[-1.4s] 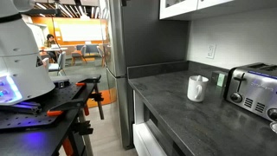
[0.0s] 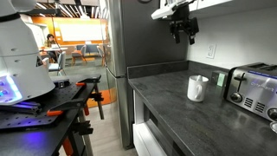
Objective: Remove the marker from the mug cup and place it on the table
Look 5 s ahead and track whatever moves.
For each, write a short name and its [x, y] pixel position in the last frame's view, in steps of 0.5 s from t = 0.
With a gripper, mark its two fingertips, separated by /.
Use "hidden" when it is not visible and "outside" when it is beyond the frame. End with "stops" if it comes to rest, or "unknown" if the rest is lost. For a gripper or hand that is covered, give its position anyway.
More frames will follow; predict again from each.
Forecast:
marker with red cap: [197, 87] [197, 87] [197, 87] [197, 87] [197, 87] [197, 87] [197, 87] [196, 87] [196, 87] [195, 87] [199, 80]
gripper: [193, 44]/[179, 43] [199, 57]/[183, 55] [200, 66]/[185, 63] [202, 73]/[189, 70] [202, 76]/[191, 72] [200, 79]/[192, 76] [201, 79]/[193, 76] [202, 82]/[194, 78] [200, 83]/[193, 80] [199, 83]/[195, 81] [202, 78]/[198, 77]

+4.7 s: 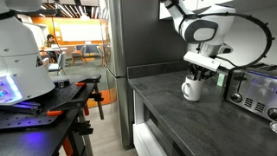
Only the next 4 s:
marker with red cap: [195, 87] [200, 76] [200, 62] [184, 60] [169, 59] [163, 69] [165, 78] [169, 85] [173, 91]
gripper: [199, 82]/[195, 81] [204, 75]/[200, 73] [204, 57]/[200, 56] [192, 42]/[187, 42] [174, 54]/[171, 53] [168, 64]/[165, 63] [170, 74]/[167, 72] [167, 74]/[164, 73] [172, 73]/[163, 70]

